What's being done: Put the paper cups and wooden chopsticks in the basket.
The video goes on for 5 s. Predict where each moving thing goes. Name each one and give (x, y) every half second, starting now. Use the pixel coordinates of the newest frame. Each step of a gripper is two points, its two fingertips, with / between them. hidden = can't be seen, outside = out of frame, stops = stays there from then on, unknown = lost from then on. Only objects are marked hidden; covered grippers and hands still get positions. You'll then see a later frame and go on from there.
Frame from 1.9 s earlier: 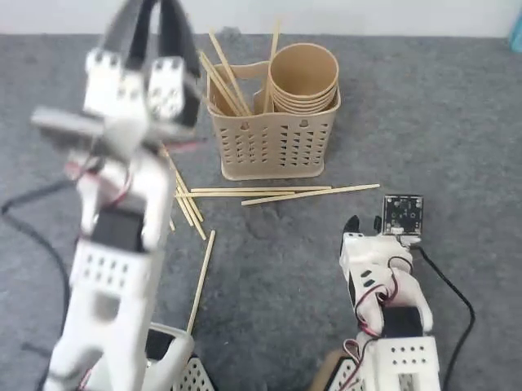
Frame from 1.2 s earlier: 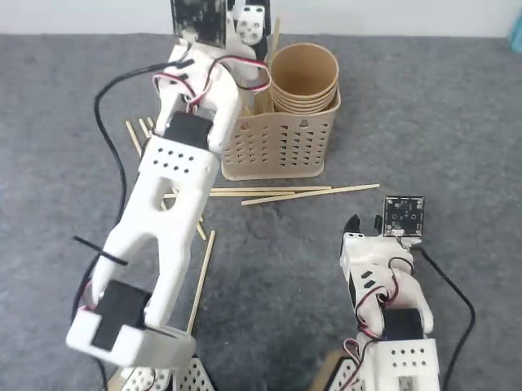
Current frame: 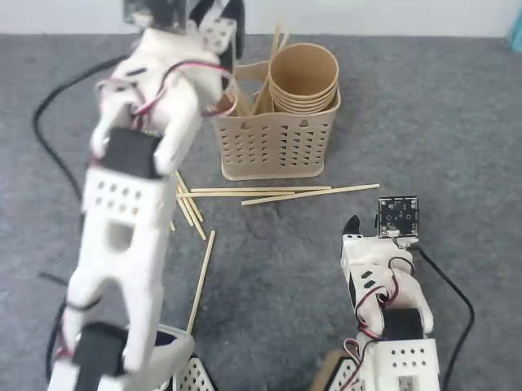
wooden chopstick: (224, 195) (224, 195) (224, 195) (224, 195) (223, 193) (222, 193) (230, 191) (223, 192) (223, 190) (223, 189) (212, 214)
wooden chopstick: (261, 189) (261, 189) (261, 189) (261, 189) (261, 189) (261, 189) (261, 187) (261, 186) (261, 186) (261, 185) (239, 229)
wooden chopstick: (311, 194) (311, 194) (311, 194) (311, 194) (311, 194) (311, 194) (311, 194) (311, 194) (311, 194) (311, 194) (321, 223)
left gripper: (207, 0)/(237, 0) (78, 48)/(104, 42) (114, 147)/(135, 138) (151, 200)/(169, 187) (158, 196)/(174, 182) (162, 194)/(177, 179) (166, 191)/(181, 178) (166, 191)/(181, 178) (178, 186)/(197, 171) (188, 189)/(211, 172) (187, 183)/(198, 175)

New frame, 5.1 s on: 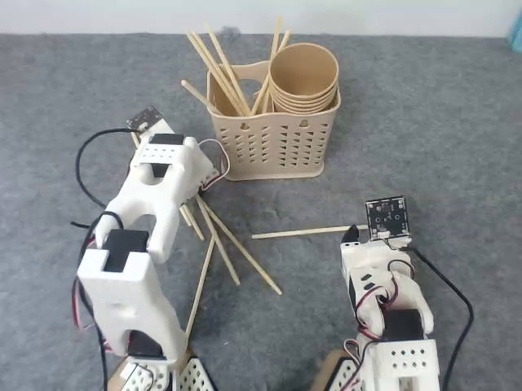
wooden chopstick: hidden hidden (108, 104) (60, 96) (27, 80) (86, 56) (204, 38) (227, 69) (204, 101) (202, 107) (202, 107)
wooden chopstick: (209, 221) (204, 223) (145, 179) (104, 187) (96, 212) (95, 218) stops
left gripper: (187, 181)/(194, 176) (180, 177)/(188, 172) (129, 140)/(135, 134) (75, 109)/(83, 102) (40, 81)/(51, 77) (119, 65)/(132, 61) (192, 28)/(215, 24) (187, 34)/(225, 26) (150, 55)/(186, 45) (110, 105)/(145, 92) (121, 140)/(150, 130)

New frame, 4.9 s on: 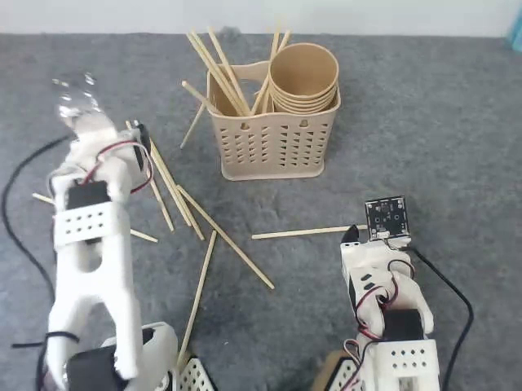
wooden chopstick: (202, 107) (202, 107) (202, 107) (202, 107) hidden (68, 72) (95, 37) (176, 42) (216, 69) (246, 100) (262, 116)
left gripper: (113, 137)/(141, 125) (155, 153)/(184, 150) (170, 134)/(198, 132) (177, 119)/(200, 117) (147, 117)/(153, 115) (82, 67)/(90, 65) (102, 21)/(112, 19) (169, 28)/(181, 23) (188, 33)/(215, 24) (145, 52)/(185, 36) (38, 145)/(70, 128)

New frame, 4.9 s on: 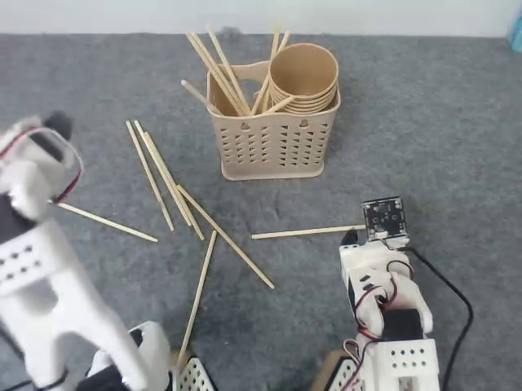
wooden chopstick: (324, 231) (324, 231) (324, 231) (324, 231) (324, 231) (322, 240) (320, 209) (326, 129) (298, 51) (268, 55) (255, 79)
left gripper: (29, 132)/(62, 114) (75, 200)/(102, 182) (88, 195)/(115, 179) (88, 195)/(115, 179) (89, 192)/(116, 174) (90, 191)/(116, 173) (94, 190)/(120, 173) stops
right gripper: (352, 230)/(374, 227) (346, 241)/(368, 236) (335, 249)/(356, 241) (294, 242)/(312, 229) (280, 239)/(292, 227) (292, 222)/(299, 216) (302, 187)/(311, 184) (324, 113)/(334, 110) (305, 30)/(316, 29) (279, 21)/(308, 20) (292, 53)/(339, 47)

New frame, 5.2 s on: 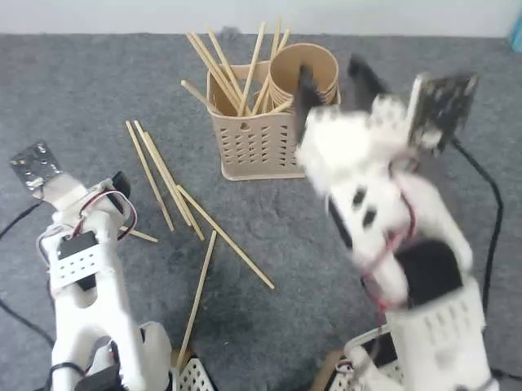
wooden chopstick: (225, 237) (225, 237) (225, 237) (227, 236) (230, 228) (231, 231) (232, 238) stops
left gripper: (95, 188)/(122, 171) (95, 190)/(122, 173) (95, 190)/(122, 173) (95, 190)/(122, 173) (95, 190)/(122, 173) (95, 190)/(122, 173) (95, 190)/(122, 173) (93, 195)/(120, 177) (91, 200)/(117, 180) (90, 204)/(115, 183) (90, 204)/(115, 183)
right gripper: (304, 64)/(354, 56) (246, 226)/(286, 201) (241, 278)/(267, 255) (237, 262)/(257, 245) (239, 249)/(255, 238) (240, 253)/(258, 239) (241, 261)/(263, 243) (240, 256)/(257, 242) (239, 252)/(252, 242) stops

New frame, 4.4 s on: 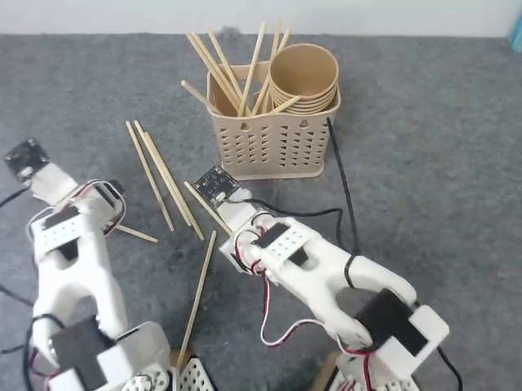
wooden chopstick: (231, 234) (231, 235) (231, 236) (232, 238) (246, 127) (254, 37) (261, 57) (266, 83) stops
left gripper: (90, 204)/(115, 183) (90, 204)/(115, 183) (90, 204)/(115, 183) (90, 204)/(115, 182) (90, 204)/(115, 182) (90, 204)/(115, 182) (90, 204)/(115, 182) (90, 204)/(115, 182) (89, 203)/(114, 182) (77, 210)/(99, 187) (71, 216)/(89, 194)
right gripper: (239, 248)/(247, 242) (240, 250)/(248, 244) (241, 252)/(249, 246) (241, 253)/(250, 248) (247, 145)/(258, 143) (248, 45)/(260, 43) (256, 26)/(277, 21) (277, 42)/(305, 39) (281, 157)/(309, 153) (277, 235)/(300, 225) (274, 263)/(296, 252)

